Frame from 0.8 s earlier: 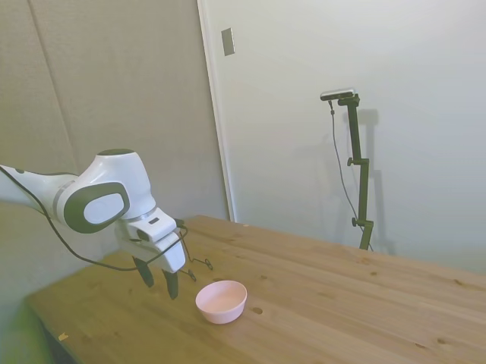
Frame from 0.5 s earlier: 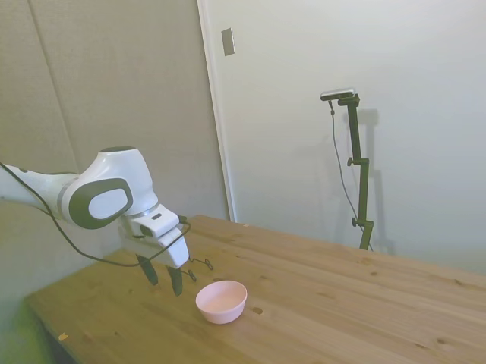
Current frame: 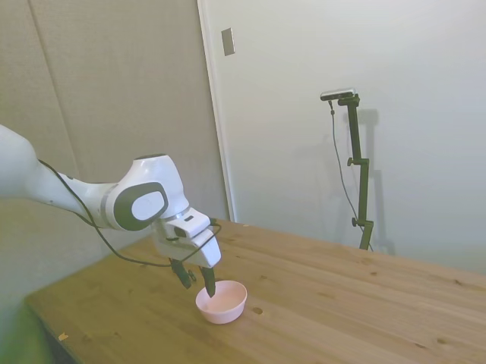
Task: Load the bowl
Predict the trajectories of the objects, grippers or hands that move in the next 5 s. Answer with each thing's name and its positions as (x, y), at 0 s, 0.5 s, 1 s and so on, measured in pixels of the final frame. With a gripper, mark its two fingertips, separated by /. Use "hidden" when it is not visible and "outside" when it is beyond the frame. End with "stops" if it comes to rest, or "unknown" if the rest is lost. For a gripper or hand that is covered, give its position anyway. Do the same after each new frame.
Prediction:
pink bowl: (222, 302) (222, 302) (225, 301) (228, 301) (221, 275) (204, 248) (196, 241) (193, 240) (191, 242) (190, 246) (190, 249)
gripper: (214, 292)/(193, 285) (224, 302)/(204, 294) (223, 300)/(209, 293) (220, 299)/(213, 296) (215, 275)/(215, 275) (196, 237)/(196, 237) (185, 227)/(185, 227) (183, 226)/(183, 226) (180, 227)/(180, 227) (181, 231)/(181, 231) (182, 233)/(182, 233)

